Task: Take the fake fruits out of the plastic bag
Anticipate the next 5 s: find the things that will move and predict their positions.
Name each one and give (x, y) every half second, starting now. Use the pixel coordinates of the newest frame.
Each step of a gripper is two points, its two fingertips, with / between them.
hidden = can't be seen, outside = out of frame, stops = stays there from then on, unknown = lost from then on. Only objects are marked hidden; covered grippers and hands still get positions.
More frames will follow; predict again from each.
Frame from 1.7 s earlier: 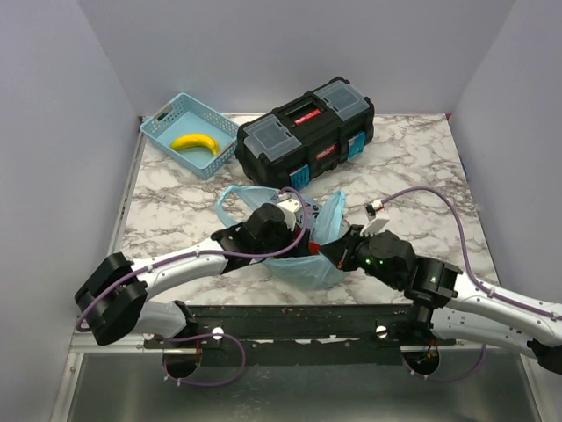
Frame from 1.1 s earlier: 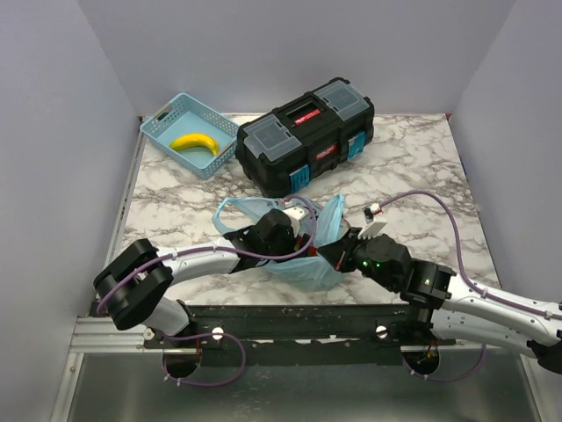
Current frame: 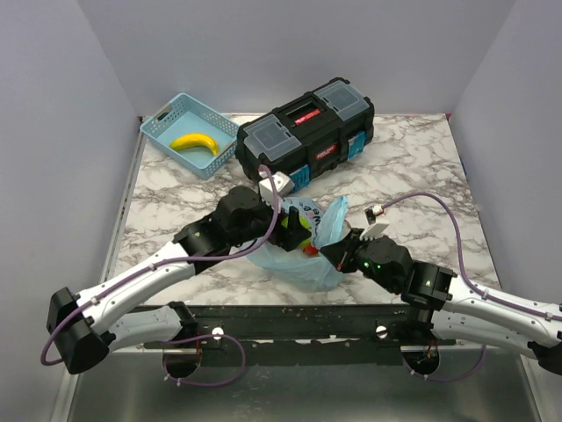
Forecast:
green apple: (297, 230) (255, 187) (221, 152) (212, 148) (204, 144) (199, 145) (203, 147) (208, 150) stops
robot's left gripper: (292, 218)/(310, 232) (231, 168)/(253, 173) (198, 136)/(214, 122) (179, 124)/(186, 105) (184, 131)/(192, 114) (185, 147)/(195, 130) (175, 141)/(189, 118) (225, 155)/(246, 147) (276, 242)/(292, 262) (274, 200)/(299, 227) (294, 244)/(308, 257)

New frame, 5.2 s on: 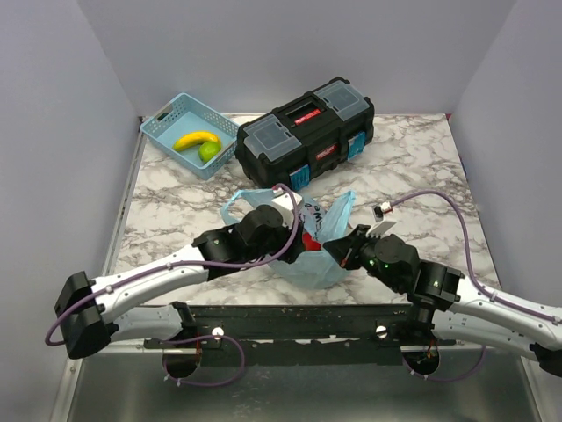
light blue plastic bag: (295, 238) (293, 241) (297, 241) (300, 242) (305, 245) (305, 245) (304, 245) (307, 241) stops
red apple: (311, 243) (313, 244) (315, 244) (312, 236) (303, 229) (262, 200) (209, 164) (197, 158) (187, 140) (192, 148) (188, 150)
robot's left gripper: (292, 239)/(305, 246) (297, 241)/(315, 249) (302, 240)/(317, 247) (304, 233)/(319, 240) (294, 232)/(308, 242) (275, 203)/(289, 215) (194, 172)/(213, 169) (201, 175)/(210, 161) (185, 146)/(191, 131) (190, 155)/(195, 140) (188, 153)/(195, 131)
robot's right gripper: (325, 243)/(325, 243) (322, 246)/(322, 246) (323, 246)/(323, 246) (328, 252)/(328, 252) (335, 252)/(335, 252) (336, 256)/(336, 256) (338, 254)/(338, 254) (345, 252)/(345, 252) stops

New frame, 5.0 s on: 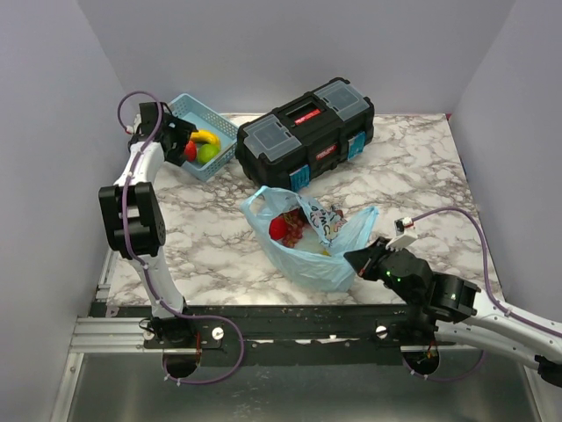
robot's left gripper: (188, 153)/(195, 131) (213, 106)/(226, 86) (298, 157)/(319, 158) (312, 249)/(326, 263) (328, 223)/(342, 242) (330, 261)/(337, 267) (314, 247)/(320, 250) (304, 232)/(319, 241) (286, 230)/(300, 247) (290, 211)/(300, 236) (295, 244)/(299, 268)
robot's right gripper: (346, 253)/(346, 253) (345, 252)/(345, 252) (344, 253)/(344, 253) (345, 255)/(345, 255) (343, 261)/(343, 261) (341, 258)/(341, 258) (331, 254)/(331, 254) (327, 260)/(327, 260) (322, 267)/(340, 264) (313, 201)/(348, 192) (303, 236)/(328, 220)

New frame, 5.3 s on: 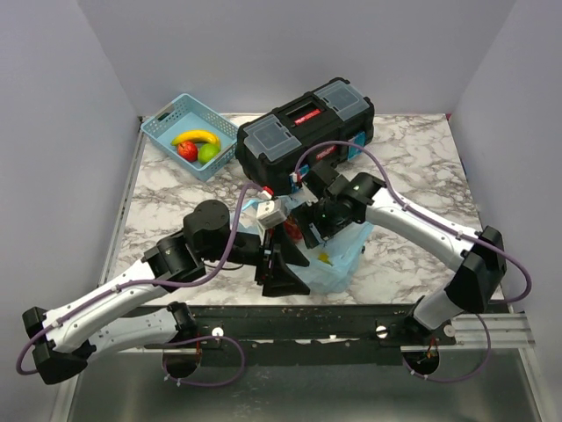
light blue plastic bag: (310, 245) (309, 247) (309, 248) (309, 246) (311, 246) (317, 248) (319, 252) stops
yellow mango: hidden hidden hidden hidden hidden hidden hidden (327, 243) (326, 241) (327, 233) (276, 192)
yellow starfruit: (324, 258) (320, 258) (315, 257) (313, 257) (315, 263) (318, 269) (323, 267) (328, 264) stops
robot's left gripper: (310, 265)/(310, 290) (319, 252)/(328, 271) (314, 234)/(327, 245) (309, 234)/(322, 241) (308, 240)/(325, 249) (319, 249)/(337, 258) (317, 251)/(329, 256) (317, 244)/(328, 251) (309, 243)/(318, 252) (322, 246)/(325, 258) (271, 186)/(276, 189)
robot's right gripper: (308, 246)/(329, 232) (330, 231)/(330, 231) (319, 225)/(319, 225) (322, 237)/(322, 237) (320, 240)/(320, 240) (330, 250)/(330, 250) (331, 254)/(331, 254) (334, 256)/(334, 256) (345, 239)/(345, 239) (344, 248)/(344, 248) (344, 248)/(344, 248)

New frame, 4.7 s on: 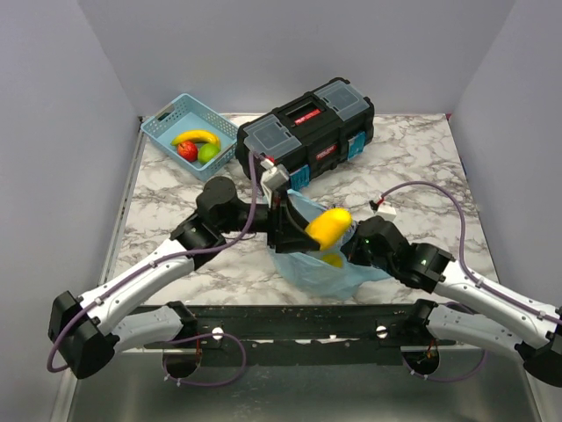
light blue plastic bag: (322, 248) (322, 249) (322, 250) (323, 250) (318, 247) (309, 242) (310, 243) (315, 248) (323, 250) (324, 259) (323, 265)
yellow mango: (328, 229) (250, 173) (212, 151) (206, 129) (211, 127) (220, 139) (222, 143) stops
yellow starfruit: (332, 261) (331, 262) (330, 263) (330, 264) (328, 262) (324, 260) (324, 260) (327, 262) (331, 262) (325, 269) (321, 272)
robot's left gripper: (319, 234)/(320, 244) (244, 174)/(251, 171) (210, 169)/(215, 156) (207, 141)/(212, 128) (207, 134)/(213, 122) (210, 145)/(220, 128) (210, 152)/(223, 138) (265, 196)/(278, 199) (308, 258)/(317, 273) (328, 245)/(340, 254) (297, 280)/(307, 285)
robot's right gripper: (343, 247)/(343, 247) (345, 248)/(345, 248) (348, 247)/(348, 247) (348, 248)/(348, 248) (342, 247)/(342, 247) (329, 238)/(329, 238) (331, 251)/(331, 251) (331, 256)/(331, 256) (328, 253)/(341, 257) (323, 267)/(350, 273) (331, 279)/(341, 281)

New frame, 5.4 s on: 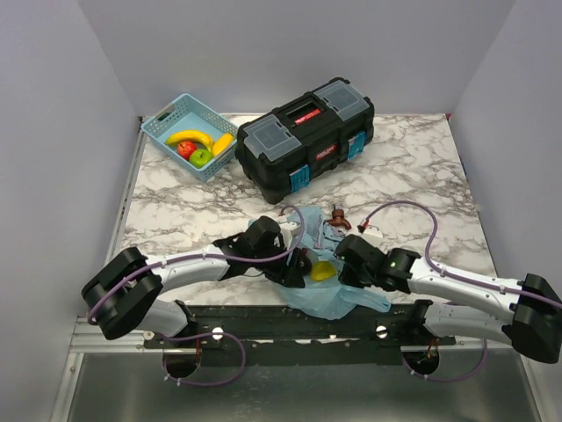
yellow starfruit: (322, 271) (324, 271) (324, 274) (322, 273) (320, 268) (313, 238) (307, 208) (274, 185) (233, 163) (218, 146) (219, 131)
robot's left gripper: (294, 280)/(305, 285) (324, 258)/(332, 264) (322, 252)/(334, 261) (323, 265)/(335, 275) (321, 260)/(333, 271) (320, 249)/(332, 261) (310, 221)/(322, 233) (237, 176)/(252, 173) (218, 185)/(225, 171) (212, 135)/(215, 121) (199, 123)/(205, 105)

